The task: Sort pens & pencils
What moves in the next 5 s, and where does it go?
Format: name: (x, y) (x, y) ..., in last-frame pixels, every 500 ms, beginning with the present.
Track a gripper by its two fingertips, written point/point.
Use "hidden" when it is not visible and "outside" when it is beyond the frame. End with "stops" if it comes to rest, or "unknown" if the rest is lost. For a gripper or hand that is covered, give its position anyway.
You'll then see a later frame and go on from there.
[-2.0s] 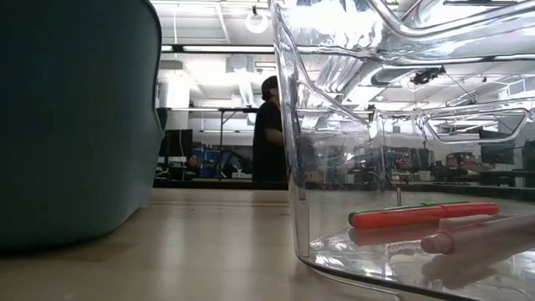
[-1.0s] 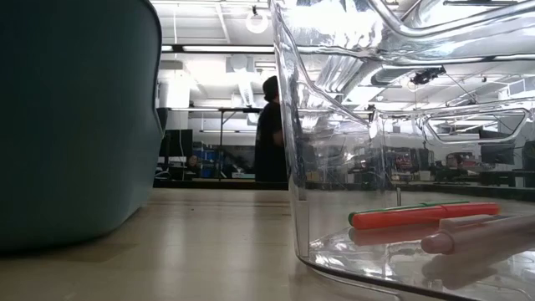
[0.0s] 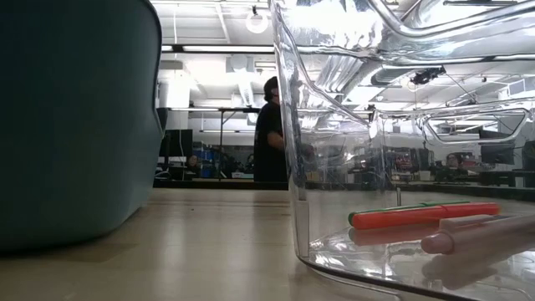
robot's left gripper: (142, 68)/(134, 54) (142, 68)/(134, 55) (141, 67)/(132, 55) (142, 66)/(132, 56) (142, 66)/(132, 56) (142, 66)/(132, 56) (142, 64)/(132, 57) (133, 39)/(120, 37) (132, 11)/(123, 7) (135, 27)/(125, 24) (136, 62)/(124, 61)
robot's right gripper: outside outside outside (470, 17)/(454, 27) (484, 71)/(467, 79) (469, 90)/(455, 96) (471, 108)/(456, 111) (481, 158)/(465, 159) (479, 152)/(463, 154) stops

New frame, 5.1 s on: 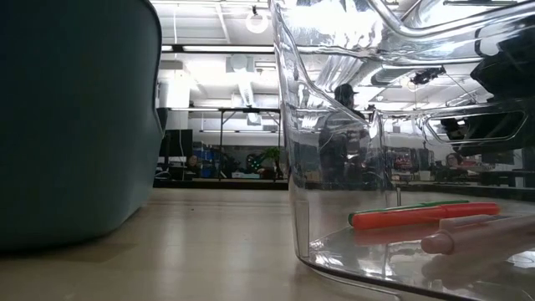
robot's left gripper: (136, 61)/(123, 61) (136, 61)/(123, 61) (136, 61)/(123, 61) (136, 61)/(123, 61) (139, 67)/(127, 56) (143, 95)/(133, 88) (149, 73)/(140, 65) (148, 77)/(140, 70) stops

